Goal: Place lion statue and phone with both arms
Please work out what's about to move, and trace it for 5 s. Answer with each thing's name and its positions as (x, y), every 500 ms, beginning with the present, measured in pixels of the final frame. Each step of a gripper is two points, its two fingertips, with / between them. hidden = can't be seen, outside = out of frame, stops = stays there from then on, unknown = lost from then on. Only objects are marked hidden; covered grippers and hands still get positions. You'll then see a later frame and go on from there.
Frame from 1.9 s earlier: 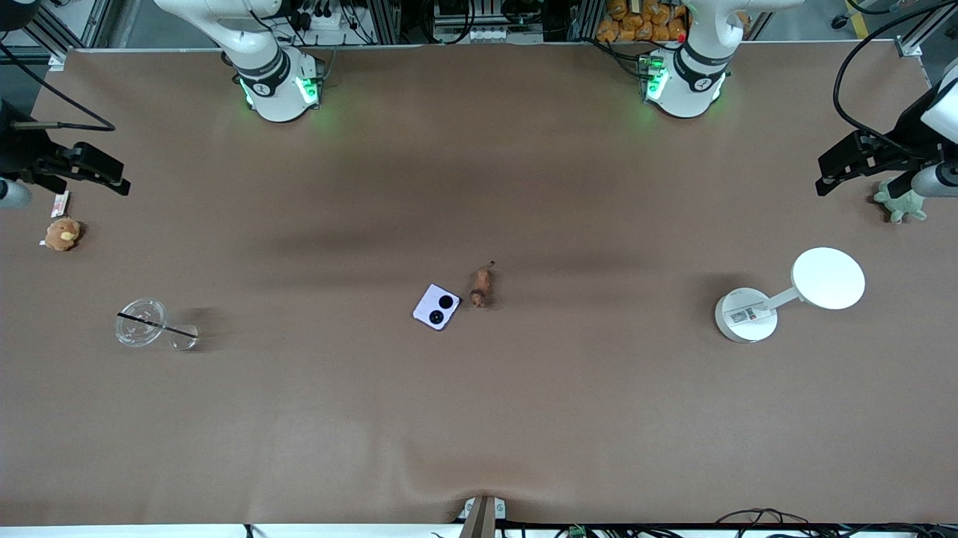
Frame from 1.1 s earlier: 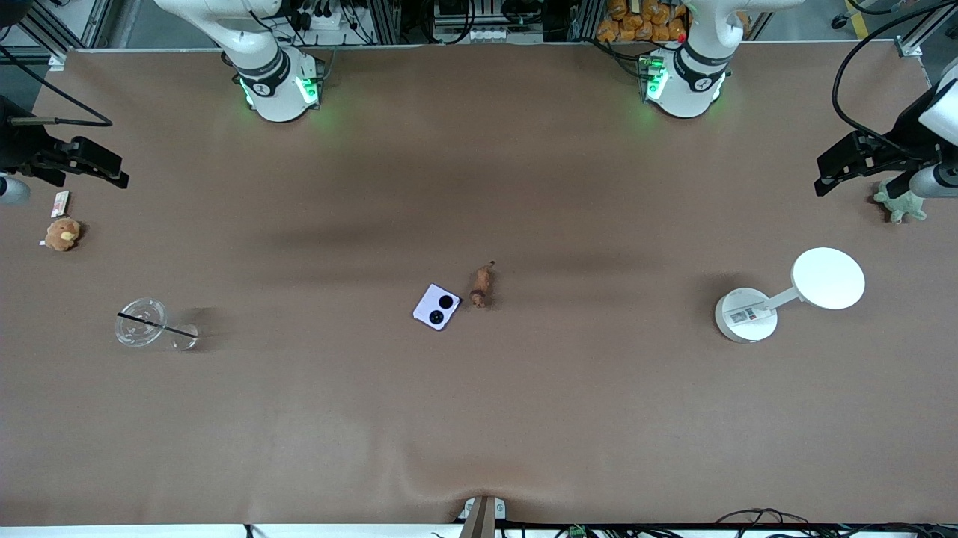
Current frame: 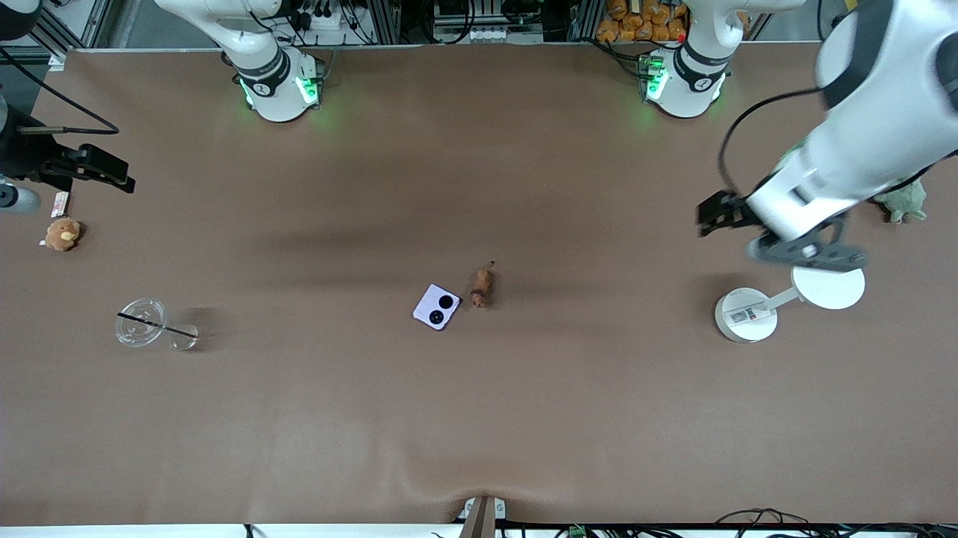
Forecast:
small brown lion statue: (482, 285) (482, 285) (482, 285) (482, 285) hidden hidden hidden hidden (658, 322) (678, 320) (698, 318)
robot's left gripper: (705, 233)/(763, 241) (592, 257)/(643, 260) (505, 269)/(549, 267) (464, 279)/(504, 278) (460, 287)/(494, 289) (473, 294)/(489, 295) (510, 312)/(527, 311) (589, 331)/(607, 333) (650, 326)/(668, 329) (690, 324)/(707, 326) (690, 322)/(706, 323)
robot's right gripper: (74, 187)/(131, 187) (105, 200)/(160, 198) (158, 221)/(207, 220) (244, 253)/(289, 264) (316, 294)/(354, 308) (353, 296)/(388, 315) (372, 302)/(405, 322) (410, 294)/(444, 310) (417, 299)/(450, 315) (420, 298)/(451, 314) (406, 305)/(436, 317)

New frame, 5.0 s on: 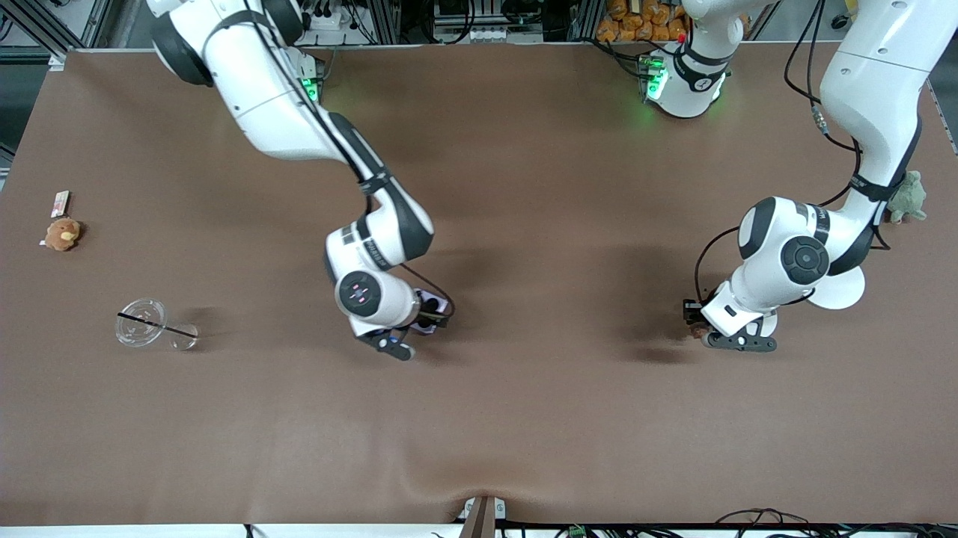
lavender flip phone: (427, 311) (334, 322) (249, 332) (233, 333) stops
robot's left gripper: (691, 322)/(707, 324) (688, 322)/(704, 323) (695, 323)/(711, 324) (696, 323)/(712, 324) (690, 324)/(712, 325) (683, 329)/(724, 332) (685, 330)/(728, 335) (705, 325)/(757, 329) (757, 295)/(823, 296) (796, 234)/(864, 232) (793, 187)/(861, 188)
robot's right gripper: (411, 304)/(441, 317) (304, 328)/(338, 333) (229, 332)/(264, 332) (212, 330)/(246, 331) (204, 334)/(243, 336) (152, 358)/(199, 355) (105, 298)/(162, 292) (56, 227)/(117, 223) (46, 196)/(107, 194) stops

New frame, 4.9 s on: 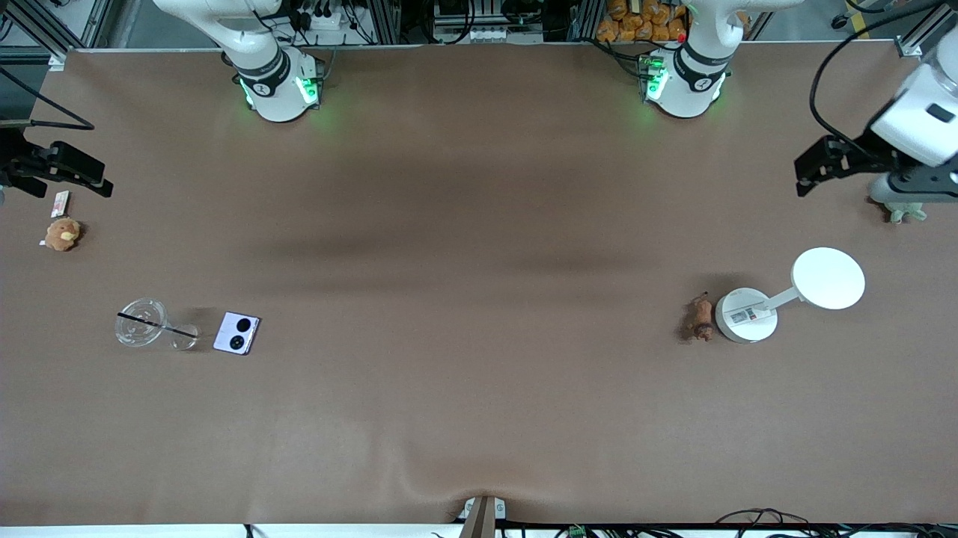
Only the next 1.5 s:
robot's left gripper: (801, 194)/(869, 195) (791, 174)/(858, 176) (781, 171)/(846, 174) (787, 176)/(850, 177)

